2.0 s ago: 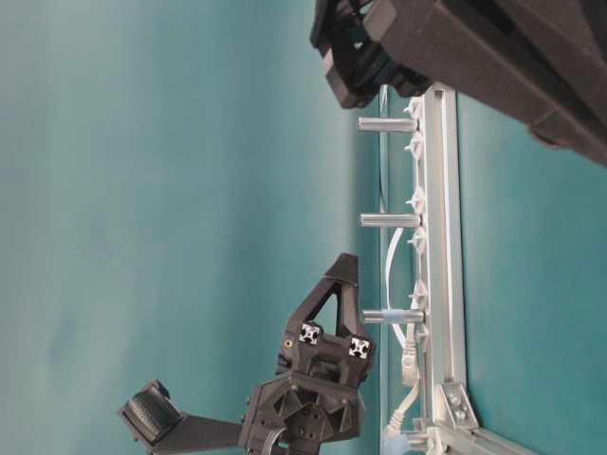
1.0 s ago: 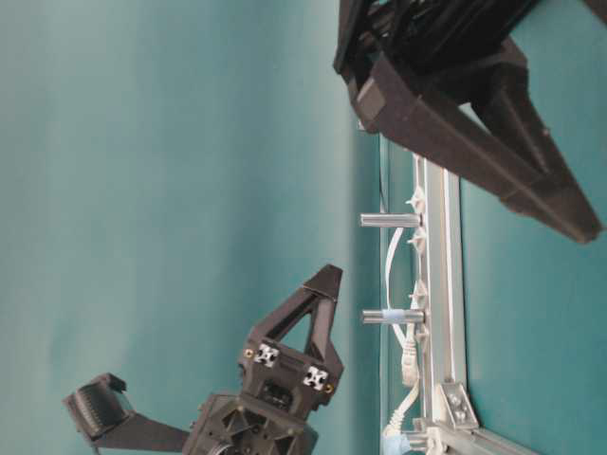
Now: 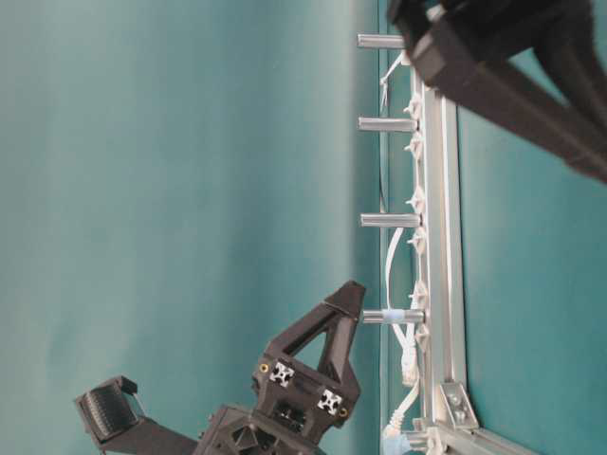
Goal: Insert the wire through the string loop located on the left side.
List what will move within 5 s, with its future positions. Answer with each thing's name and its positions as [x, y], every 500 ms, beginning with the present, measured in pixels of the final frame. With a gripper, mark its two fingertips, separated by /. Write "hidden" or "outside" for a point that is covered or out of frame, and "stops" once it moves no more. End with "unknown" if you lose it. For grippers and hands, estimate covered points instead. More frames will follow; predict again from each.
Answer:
left gripper: [354, 282]/[363, 287] [355, 282]/[364, 288] [361, 288]/[371, 294] [363, 304]/[372, 310] [366, 350]/[376, 356] [363, 354]/[373, 360] [363, 354]/[373, 360] [364, 354]/[373, 360] [367, 354]/[377, 361] [348, 373]/[364, 382] [330, 399]/[352, 410]
right gripper: [605, 200]/[605, 187] [605, 222]/[605, 208] [605, 231]/[605, 218] outside outside outside outside outside [605, 178]/[605, 165] [605, 205]/[605, 192] [605, 222]/[605, 209]

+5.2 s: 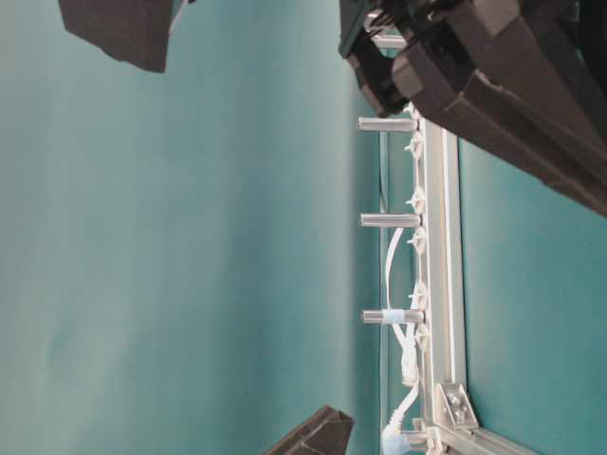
black USB cable: hidden [603, 280] [591, 281] [595, 278] [592, 281] [585, 290] [583, 292] [583, 293] [582, 294] [579, 327] [575, 383]
left gripper: [329, 407]/[351, 419] [337, 412]/[359, 426] [348, 423]/[373, 438] [350, 424]/[376, 440] [352, 425]/[379, 441] [353, 429]/[379, 444] [353, 447]/[378, 453] outside outside outside outside
right gripper: [605, 219]/[605, 206] [605, 237]/[605, 224] [583, 238]/[603, 229] [589, 235]/[605, 227] [584, 240]/[605, 231] [575, 248]/[598, 238] [574, 250]/[597, 241] [573, 251]/[596, 241] [572, 253]/[595, 243] [569, 290]/[592, 283] [567, 357]/[589, 352]

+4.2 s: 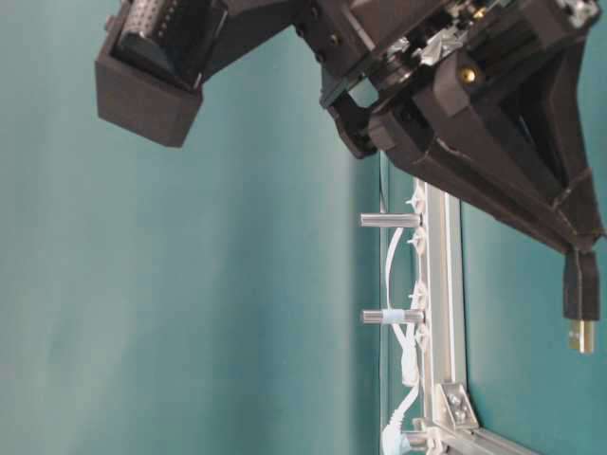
black USB cable: [581, 296] [577, 352] [573, 409] hidden [600, 194] [600, 193] [600, 192] [600, 189] stops
right gripper: [571, 254]/[594, 245] [568, 320]/[591, 314] [565, 387]/[587, 383] [580, 439]/[599, 438] [577, 453]/[597, 453] [570, 453]/[592, 453] [571, 453]/[593, 453] [572, 453]/[594, 453] [572, 453]/[595, 453] [572, 453]/[595, 453] [577, 453]/[600, 453]

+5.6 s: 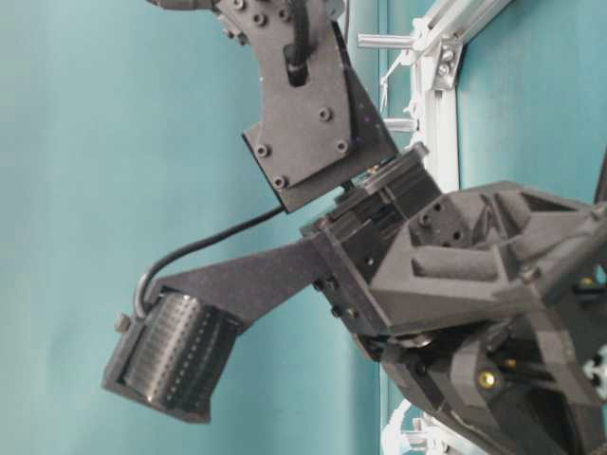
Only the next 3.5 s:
black USB cable: [602, 184] [595, 405] hidden [587, 398] [590, 407] [591, 412] [593, 413] hidden
right gripper: [577, 453]/[599, 453] [580, 453]/[605, 453] [575, 453]/[605, 453] [568, 406]/[605, 412] [568, 395]/[605, 401] stops

